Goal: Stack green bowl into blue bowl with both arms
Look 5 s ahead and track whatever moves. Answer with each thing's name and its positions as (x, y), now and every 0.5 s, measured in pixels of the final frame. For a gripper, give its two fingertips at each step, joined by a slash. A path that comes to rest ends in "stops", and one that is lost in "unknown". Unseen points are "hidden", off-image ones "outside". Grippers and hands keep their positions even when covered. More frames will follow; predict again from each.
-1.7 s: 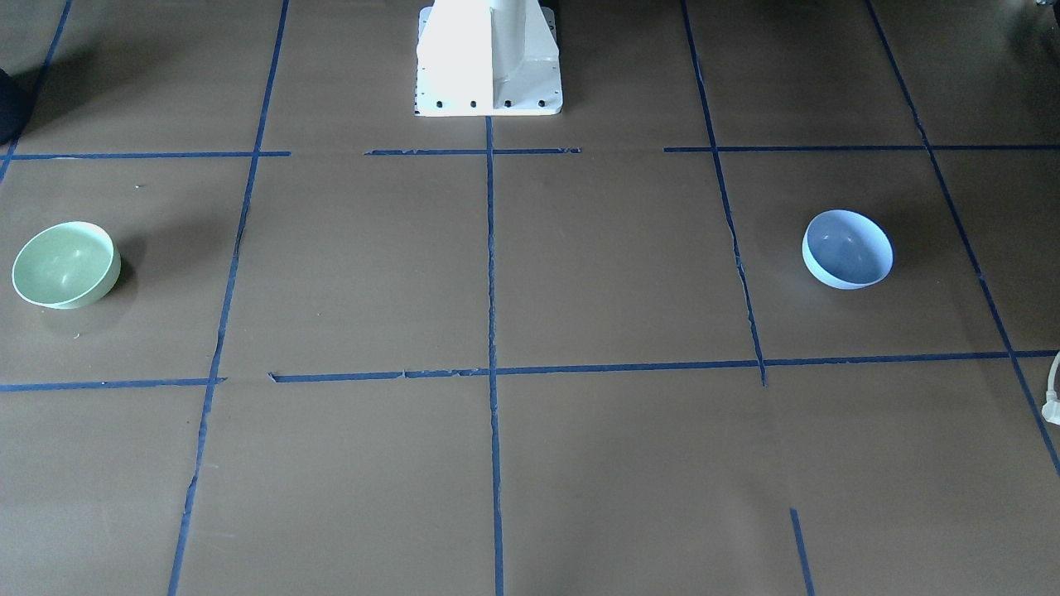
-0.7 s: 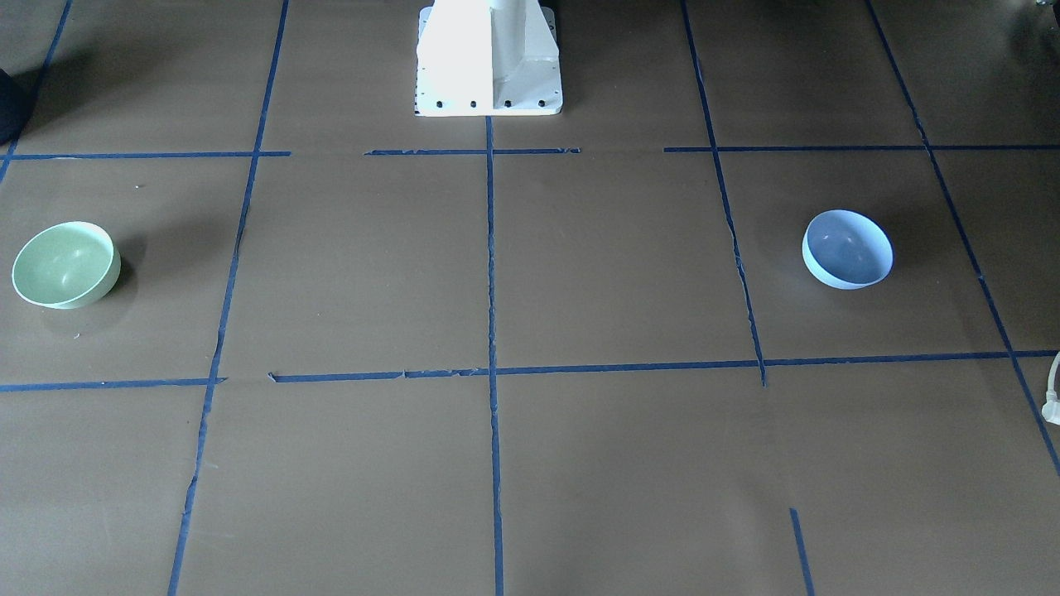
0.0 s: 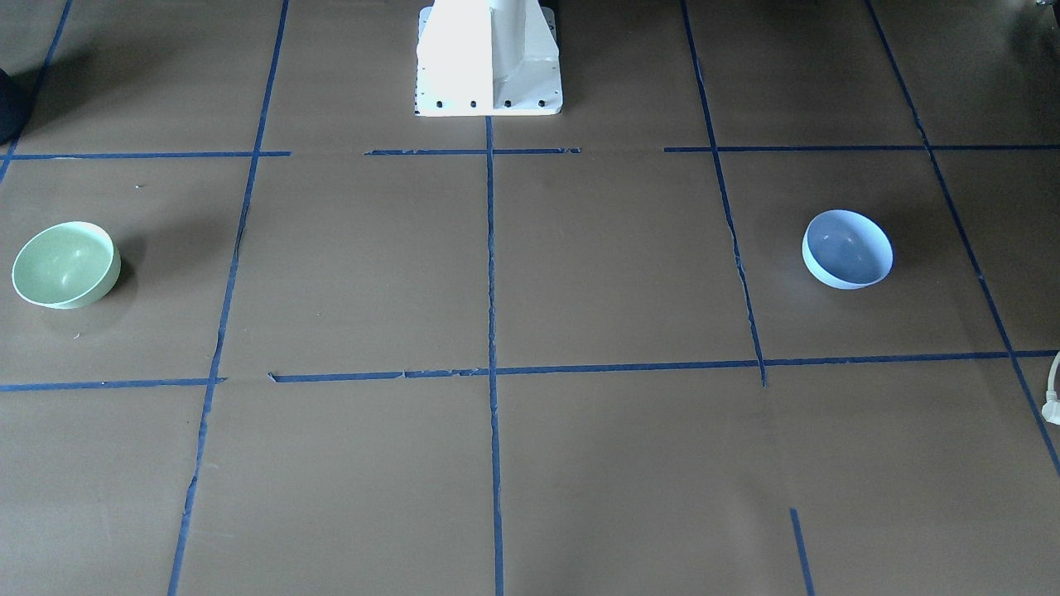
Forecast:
blue bowl: (846, 250) (846, 250) (846, 250) (846, 250) (846, 250) (846, 250) (843, 248) (829, 239) (676, 251) (537, 257) (489, 243)
robot's left gripper: outside outside outside (1000, 244)/(953, 238) (933, 245)/(888, 240) (894, 243)/(853, 239) (877, 246)/(860, 244) (838, 242)/(836, 242) (690, 262)/(688, 263) (557, 243)/(554, 244) (525, 233)/(522, 233)

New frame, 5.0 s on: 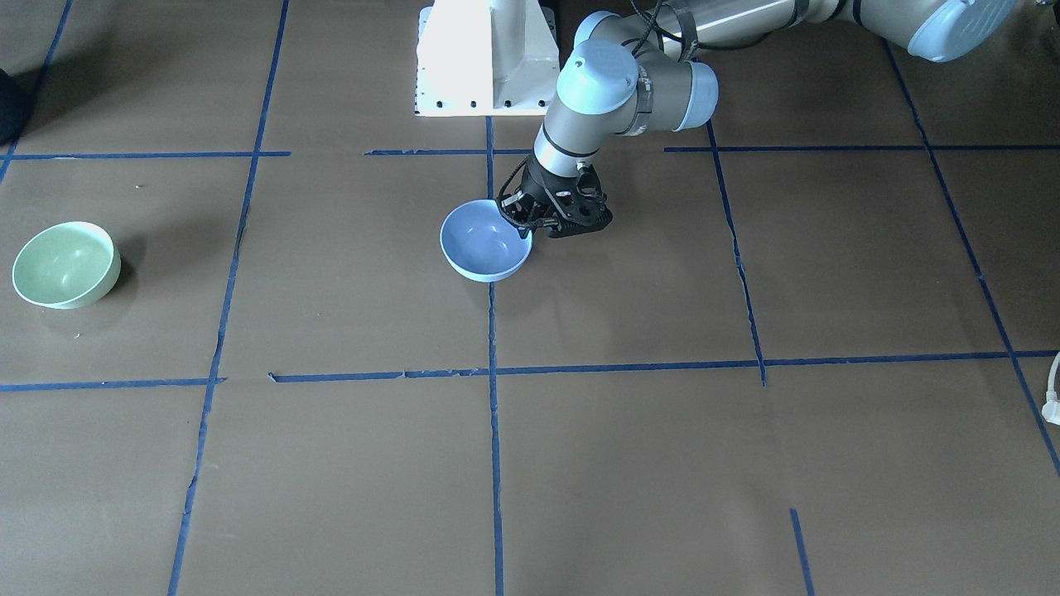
green bowl: (66, 265) (66, 265) (66, 265) (66, 265) (66, 265) (66, 265) (99, 267) (139, 270) (250, 266) (405, 251) (451, 242)
robot's left gripper: (525, 232)/(522, 233) (549, 241)/(524, 246) (641, 235)/(589, 248) (764, 154)/(701, 156) (856, 128)/(787, 127) (867, 128)/(798, 127) (876, 127)/(807, 128) (926, 126)/(854, 120) (1001, 151)/(924, 141) (1030, 176)/(954, 168) outside/(1023, 198)
robot's right gripper: outside outside outside outside (49, 278)/outside (51, 277)/(3, 274) (45, 276)/(37, 275) (91, 269)/(89, 269) (210, 285)/(208, 285) (383, 263)/(381, 263) (437, 244)/(434, 245)

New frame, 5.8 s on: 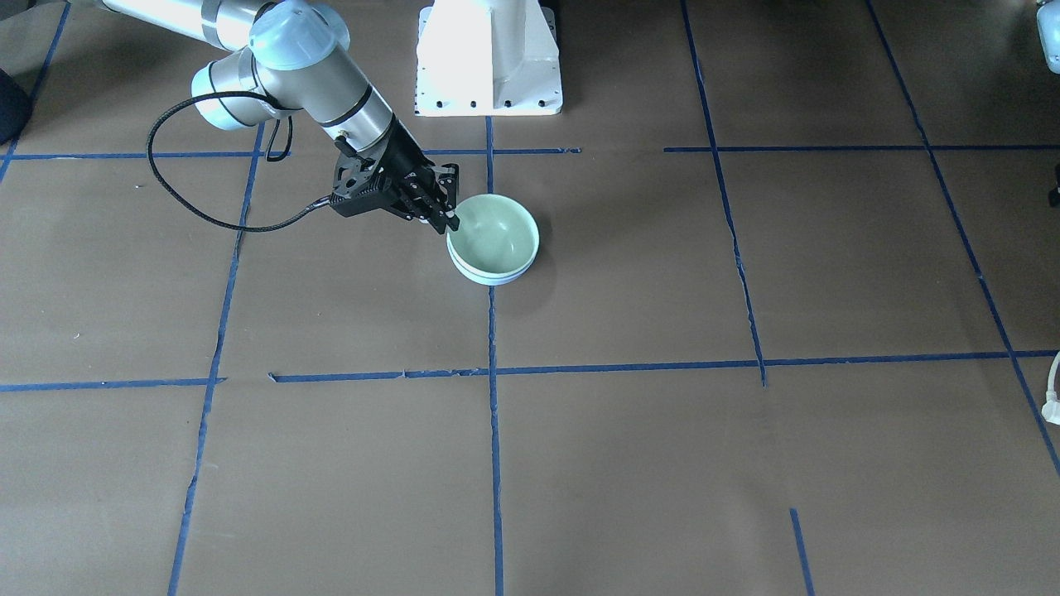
robot's left gripper: outside/(1050, 202) outside/(1051, 202) outside outside outside outside stops
robot's right gripper: (454, 231)/(447, 233) (460, 232)/(414, 242) (404, 256)/(347, 264) (259, 280)/(195, 293) (76, 295)/(6, 312) outside outside outside outside stops

